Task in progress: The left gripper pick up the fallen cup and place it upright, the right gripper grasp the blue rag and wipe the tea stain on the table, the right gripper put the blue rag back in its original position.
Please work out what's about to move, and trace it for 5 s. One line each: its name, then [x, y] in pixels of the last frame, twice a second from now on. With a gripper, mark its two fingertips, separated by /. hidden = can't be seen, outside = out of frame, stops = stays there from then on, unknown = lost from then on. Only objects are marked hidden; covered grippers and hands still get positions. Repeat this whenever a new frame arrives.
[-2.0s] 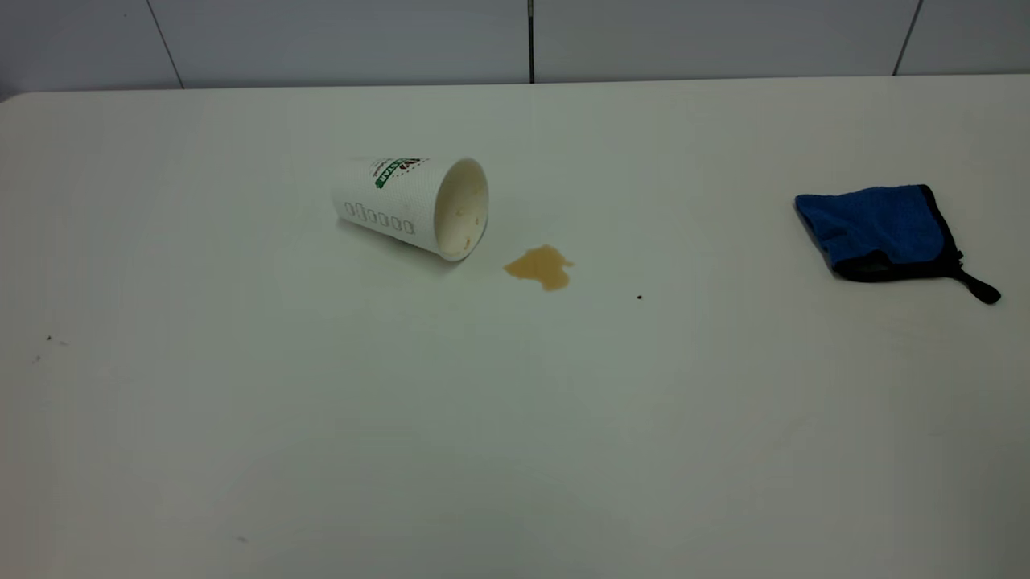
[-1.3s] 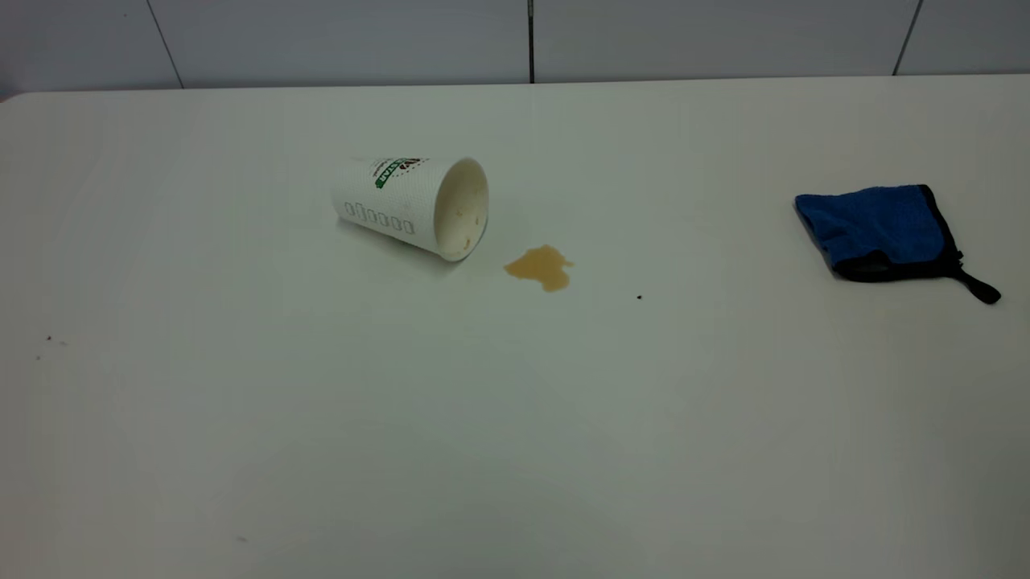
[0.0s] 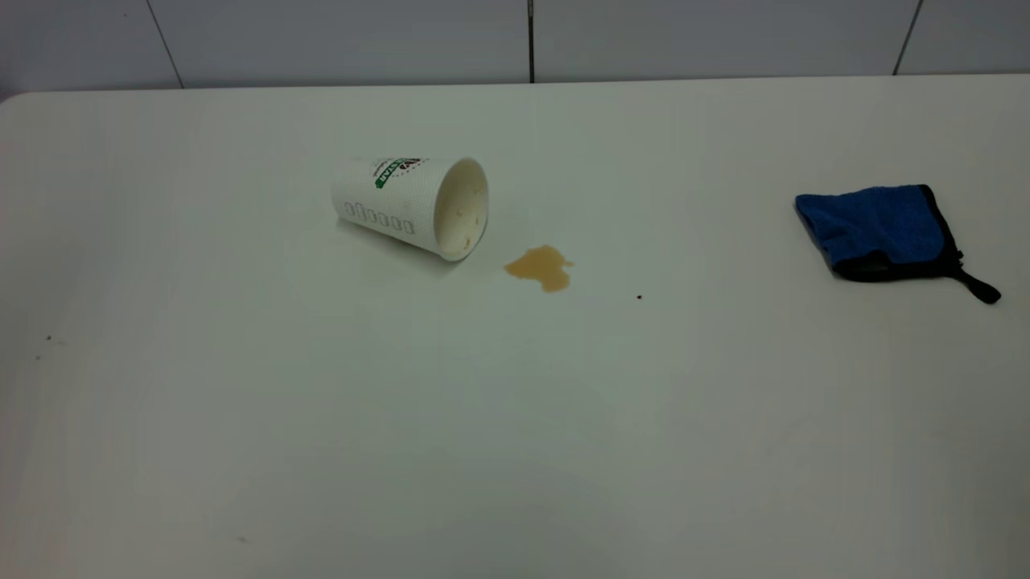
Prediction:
white paper cup: [412, 206] [412, 206] [412, 206] [412, 206] [406, 205] [375, 182] [332, 98] [361, 118] [400, 156] [412, 172] [397, 175]
robot's left gripper: outside outside [186, 25]/[239, 74] [404, 104]/[435, 153] [452, 134]/[476, 181] [407, 135]/[414, 148] outside [305, 28]/[307, 28] [343, 70]/[344, 69] [351, 79]/[353, 79] [324, 83]/[352, 78]

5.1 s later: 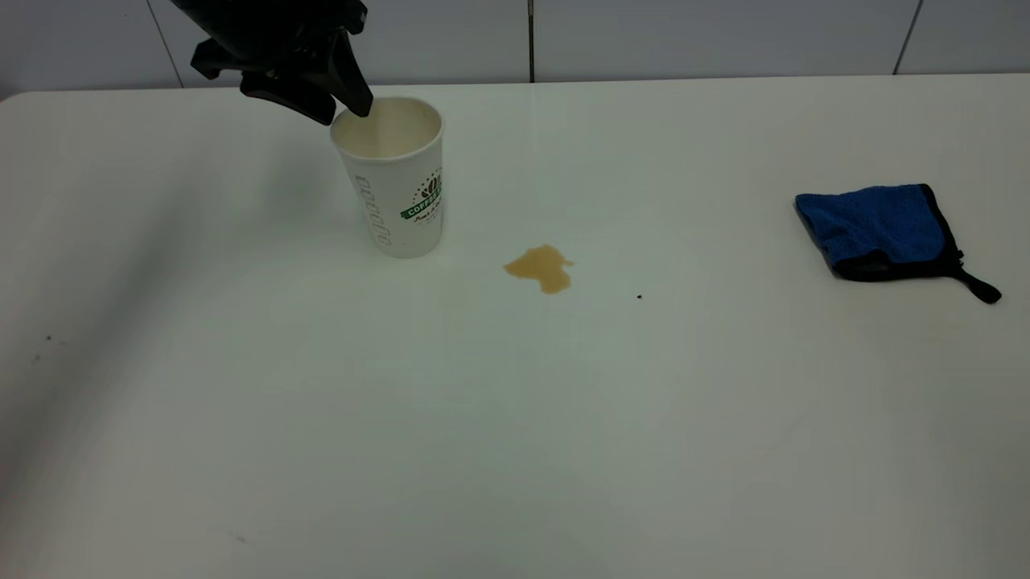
robot's left gripper: [317, 85]/[355, 78] [215, 16]/[267, 21] outside outside stops

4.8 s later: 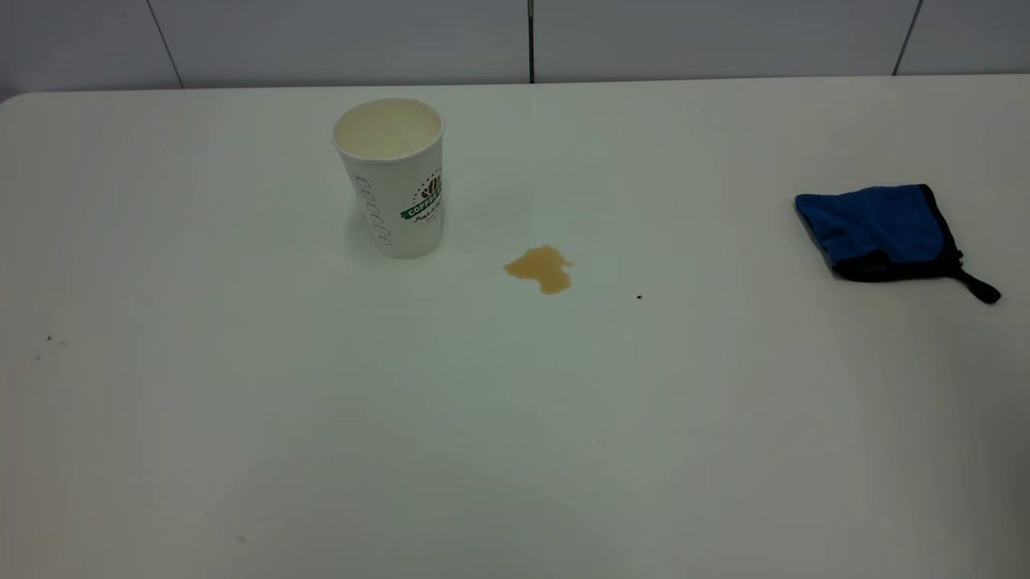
blue rag with black trim: [884, 233] [884, 233] [884, 233] [884, 233] [884, 233] [873, 235] [753, 212] [591, 230] [578, 254] [603, 248] [610, 227]
robot's right gripper: outside [986, 60]/outside [886, 144]/[960, 134] [880, 190]/[948, 180] [894, 226]/[954, 219] [898, 233]/[911, 232] [784, 182]/[791, 181] [623, 199]/[630, 197] [546, 245]/[553, 243] [638, 216]/[645, 213] [614, 212]/[621, 209]

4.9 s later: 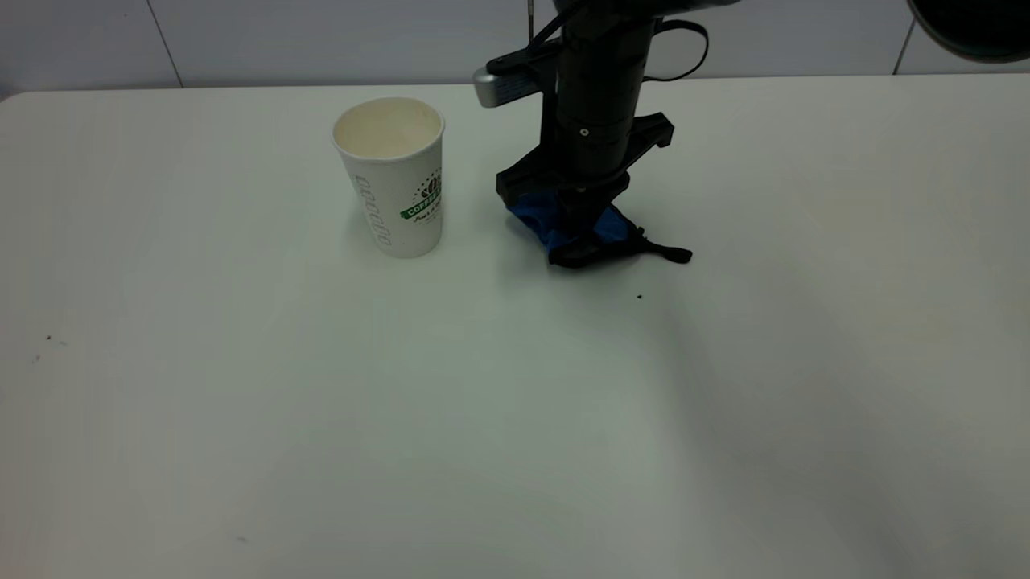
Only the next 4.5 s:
blue rag with black trim: [581, 228] [704, 221] [808, 216] [845, 219] stops
robot's right gripper: [616, 197]/[623, 195] [714, 208]/[721, 206] [867, 196]/[875, 195] [855, 200]/[924, 187] outside outside outside stops

